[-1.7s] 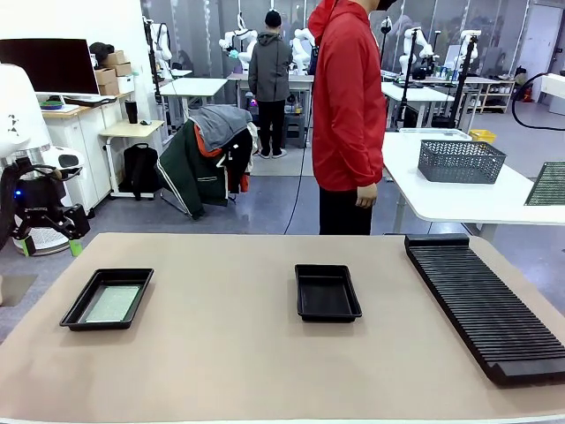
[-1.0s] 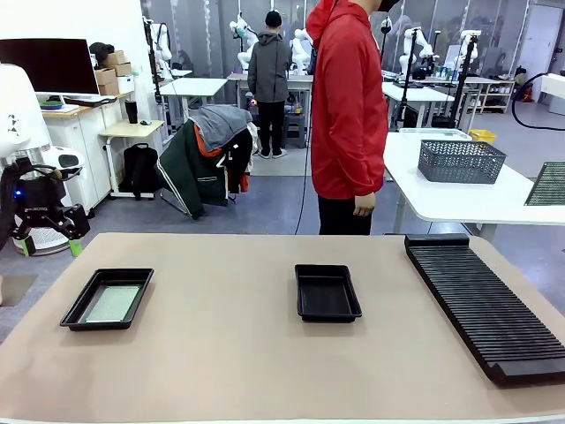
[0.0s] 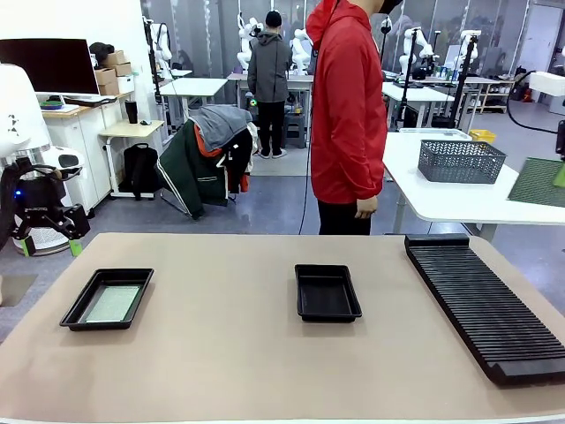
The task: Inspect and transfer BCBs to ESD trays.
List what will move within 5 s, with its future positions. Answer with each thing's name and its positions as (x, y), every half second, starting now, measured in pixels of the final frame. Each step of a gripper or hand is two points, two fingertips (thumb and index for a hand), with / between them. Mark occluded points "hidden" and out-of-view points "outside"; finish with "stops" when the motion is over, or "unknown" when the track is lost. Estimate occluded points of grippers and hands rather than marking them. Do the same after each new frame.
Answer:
green circuit board: (547, 182) (480, 186) (410, 209) (355, 235) (332, 258) (324, 272) (322, 278) (321, 283) (320, 286) stops
robot's right gripper: (550, 185)/(550, 186) (480, 187)/(479, 187) (412, 210)/(411, 209) (353, 235)/(353, 235) (332, 260)/(331, 259) (324, 275)/(324, 275) (322, 284)/(321, 284) (320, 287)/(320, 287) (320, 288)/(320, 287) (320, 288)/(320, 287) (327, 292)/(316, 281)

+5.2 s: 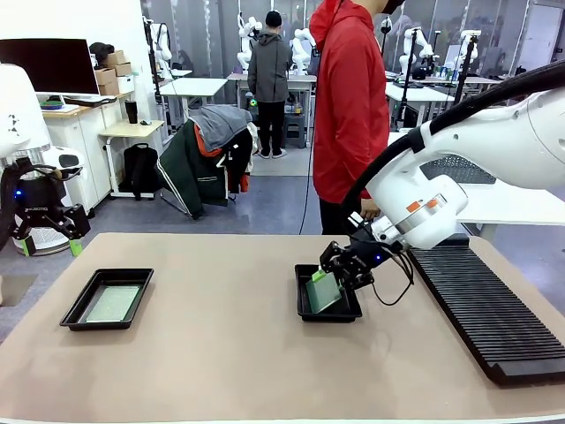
robot's left gripper: (74, 255)/(34, 255) (74, 255)/(34, 255) (74, 255)/(34, 255) (75, 255)/(34, 255) (75, 255)/(34, 255) (75, 255)/(34, 255) (75, 255)/(34, 255) (89, 248)/(47, 247) (164, 227)/(122, 227) (246, 223)/(205, 225) (293, 234)/(254, 233)
robot's right gripper: (329, 291)/(314, 278) (345, 280)/(317, 266) (377, 257)/(339, 251) (381, 253)/(342, 247) (380, 253)/(342, 247) (380, 253)/(342, 247) (380, 253)/(342, 247) (390, 248)/(353, 238) (419, 246)/(385, 229) (444, 250)/(417, 230) (442, 250)/(415, 230)

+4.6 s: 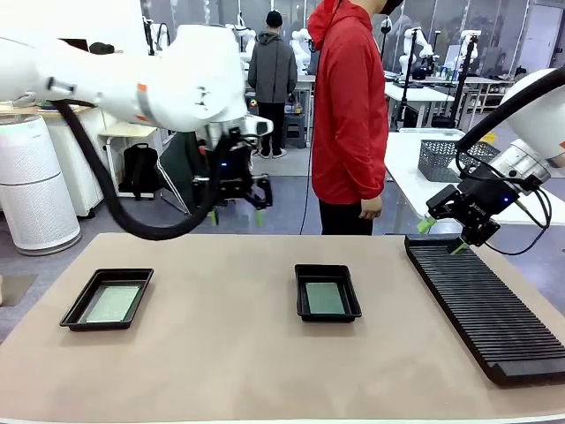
human hand: (380, 214)/(374, 218) (379, 213)/(374, 218) (379, 213)/(373, 217) (377, 207)/(372, 211) (375, 201)/(370, 205) (373, 197)/(368, 201) stops
robot's left gripper: (258, 223)/(217, 224) (299, 237)/(261, 237) (315, 260)/(279, 259) (321, 273)/(286, 272) (319, 285)/(285, 285) (319, 288)/(285, 287) (319, 288)/(285, 287) (314, 290)/(290, 289) (306, 288)/(297, 288) stops

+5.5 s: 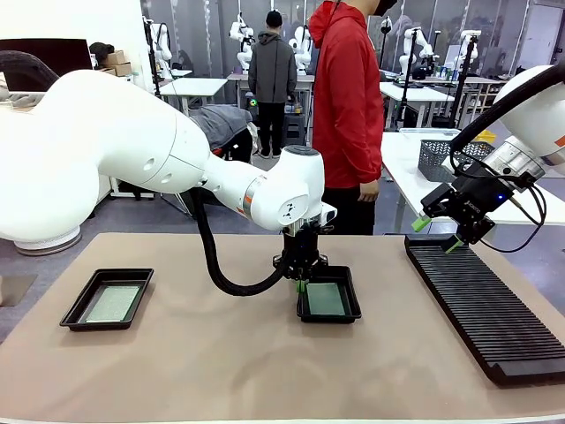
green circuit board: (325, 299) (325, 299) (326, 297) (319, 297) (307, 293) (274, 294) (235, 297) (197, 299) (190, 302) stops
black plastic tray: (328, 294) (328, 294) (328, 291) (320, 291) (305, 287) (271, 288) (231, 290) (192, 293) (185, 296) stops
robot's left gripper: (302, 289)/(301, 289) (303, 288)/(302, 288) (305, 283)/(304, 283) (296, 283)/(295, 283) (284, 280)/(283, 280) (253, 278)/(252, 279) (201, 285)/(200, 286) (164, 288)/(163, 288) (161, 289)/(160, 290) (166, 294)/(165, 294) (166, 294)/(165, 294)

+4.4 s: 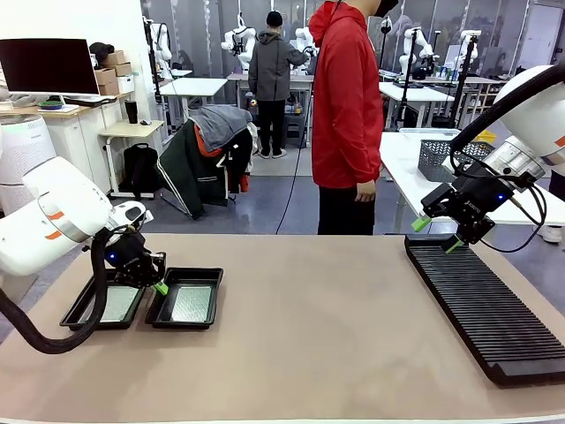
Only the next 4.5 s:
robot's left gripper: (164, 293)/(164, 293) (166, 294)/(165, 294) (166, 294)/(165, 294) (172, 291)/(158, 297) (177, 277)/(147, 286) (156, 266)/(116, 270) (147, 259)/(107, 259) stops

